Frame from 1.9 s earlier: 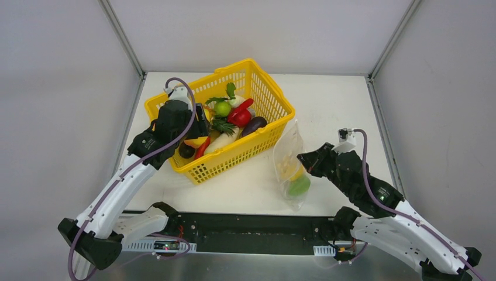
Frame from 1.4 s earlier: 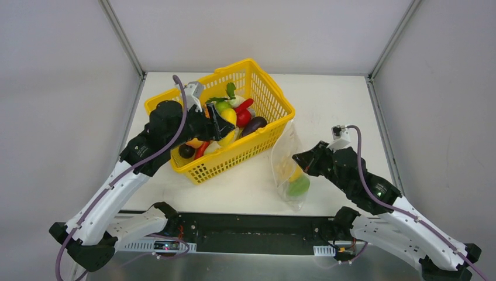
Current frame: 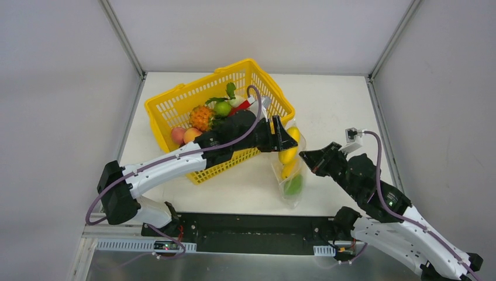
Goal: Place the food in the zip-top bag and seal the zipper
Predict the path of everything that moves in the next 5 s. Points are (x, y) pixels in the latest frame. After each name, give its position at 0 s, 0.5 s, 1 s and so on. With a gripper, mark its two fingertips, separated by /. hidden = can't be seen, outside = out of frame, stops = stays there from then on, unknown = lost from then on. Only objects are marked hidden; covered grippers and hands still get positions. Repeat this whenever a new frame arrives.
yellow mango: (289, 145) (292, 158) (294, 172) (294, 179) stops
robot's left gripper: (285, 144)/(295, 143) (285, 147)/(297, 149) (281, 145)/(301, 151) (272, 136)/(293, 145) (213, 121)/(239, 127) (178, 129)/(203, 129) (180, 133)/(202, 137) (182, 136)/(203, 140) (190, 140)/(201, 142) (187, 136)/(204, 139) (192, 139)/(203, 140)
robot's right gripper: (301, 153)/(301, 153) (304, 151)/(304, 151) (306, 151)/(306, 151) stops

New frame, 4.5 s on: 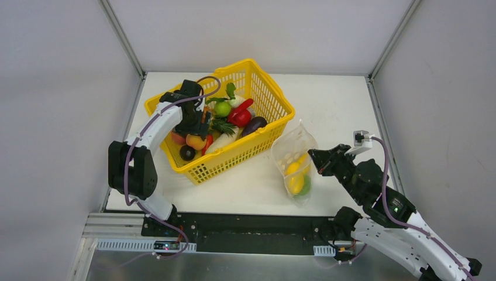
clear zip-top bag: (295, 161) (295, 161) (295, 161) (289, 164) (287, 165) (285, 165) (286, 164) (289, 163) stops
orange-red peach: (196, 140) (197, 142) (195, 135) (201, 124) (232, 129) (264, 135) (278, 141) (287, 147) (288, 158) (301, 151) (298, 153)
robot's left gripper: (187, 136)/(204, 139) (192, 139)/(203, 140) (188, 134)/(201, 134) (192, 126)/(205, 124) (213, 124)/(224, 124) (254, 134)/(264, 138) (271, 140)/(281, 146) (276, 144)/(290, 152) (265, 135)/(285, 147) (214, 131)/(238, 137) (177, 127)/(201, 123)
robot's right gripper: (310, 150)/(310, 150) (310, 150)/(310, 150) (309, 150)/(309, 150) (303, 150)/(303, 150) (300, 151)/(300, 151) (299, 151)/(299, 151) (300, 151)/(300, 151) (304, 150)/(304, 150) stops

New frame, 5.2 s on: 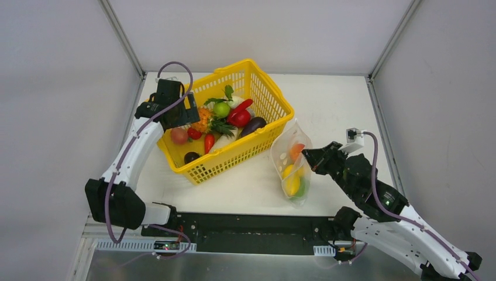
yellow plastic basket: (220, 121) (207, 126) (195, 129) stops
purple eggplant: (253, 127) (242, 130) (233, 133) stops
robot's left gripper: (171, 125)/(193, 119) (155, 144)/(174, 131) (195, 113)/(216, 111) (219, 127)/(236, 128) (222, 135)/(238, 137) (226, 138)/(232, 138) (225, 127)/(228, 128) (224, 139)/(238, 140) (228, 140)/(233, 141) (228, 136)/(229, 136) (223, 143)/(235, 144)

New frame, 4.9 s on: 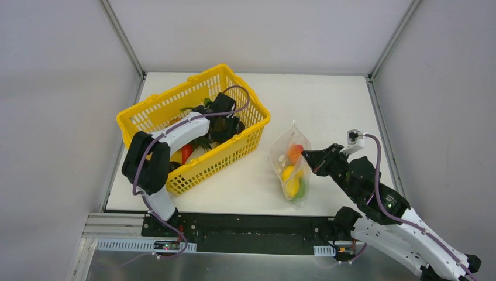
clear zip-top bag: (291, 163) (291, 163) (291, 163) (290, 163) (290, 163) (290, 163) (288, 163) (288, 163) (284, 164) (281, 167) (281, 168)
yellow mango: (291, 182) (291, 182) (291, 182) (291, 182) (291, 182) (291, 182) (289, 182) (289, 182) (287, 182) (283, 182) (280, 182)
orange-red peach: (295, 154) (295, 154) (295, 154) (295, 154) (295, 154) (295, 154) (293, 154) (292, 154) (288, 154) stops
purple eggplant: (232, 132) (229, 126) (228, 120) (225, 127) (221, 141) (221, 141) (221, 140) (222, 131) (235, 119) (270, 137) (275, 144)
robot's left gripper: (223, 141)/(235, 142) (224, 145)/(234, 146) (222, 135)/(231, 135) (209, 123)/(216, 123) (213, 127)/(220, 127) (214, 145)/(230, 147) (216, 155)/(229, 157) (210, 134)/(225, 135) (228, 128)/(241, 130) (264, 146)/(278, 149) (269, 151)/(282, 154)
robot's right gripper: (303, 152)/(303, 152) (303, 152)/(303, 152) (303, 152)/(303, 152) (301, 152)/(301, 152) (301, 152)/(301, 152) (301, 152)/(301, 152) (299, 152)/(299, 152) (299, 152)/(299, 152) (291, 150)/(291, 150) (289, 149)/(289, 149) (293, 149)/(293, 149)

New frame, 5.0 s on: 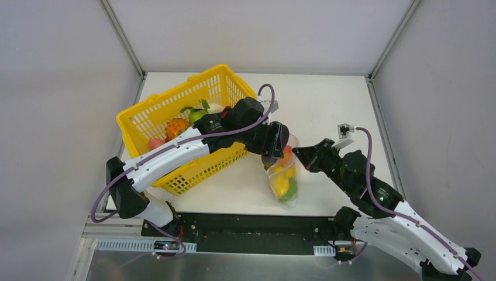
purple eggplant: (275, 144) (279, 156) (281, 166) (279, 168) (276, 169) stops
robot's left gripper: (268, 152)/(282, 155) (269, 153)/(284, 157) (267, 152)/(285, 158) (243, 136)/(265, 143) (201, 126)/(226, 128) (219, 132)/(240, 135) (229, 139)/(248, 142) (234, 145)/(250, 147) (240, 143)/(253, 142) (239, 140)/(251, 139) (237, 136)/(248, 136)

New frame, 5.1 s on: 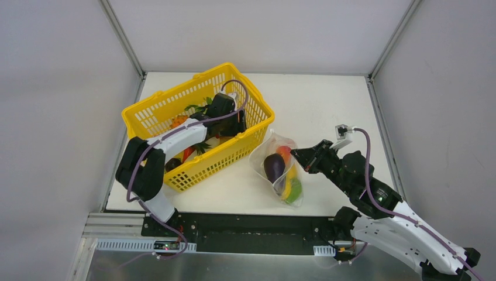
orange-brown potato: hidden hidden hidden (250, 139) (266, 155) (270, 157) (277, 162) (287, 170) (292, 175) stops
robot's left gripper: (236, 134)/(247, 133) (223, 125)/(235, 125) (221, 123)/(234, 124) (244, 145)/(255, 150) (257, 157)/(269, 162) (264, 161)/(276, 166) (270, 160)/(284, 165) (263, 153)/(282, 160) (210, 134)/(234, 138) (172, 142)/(197, 139) (156, 133)/(181, 139)
robot's right gripper: (292, 151)/(292, 151) (292, 151)/(292, 151) (287, 151)/(287, 151) (280, 151)/(280, 151) (282, 151)/(282, 151) (283, 152)/(283, 152) (284, 152)/(284, 152) (289, 150)/(289, 150) stops

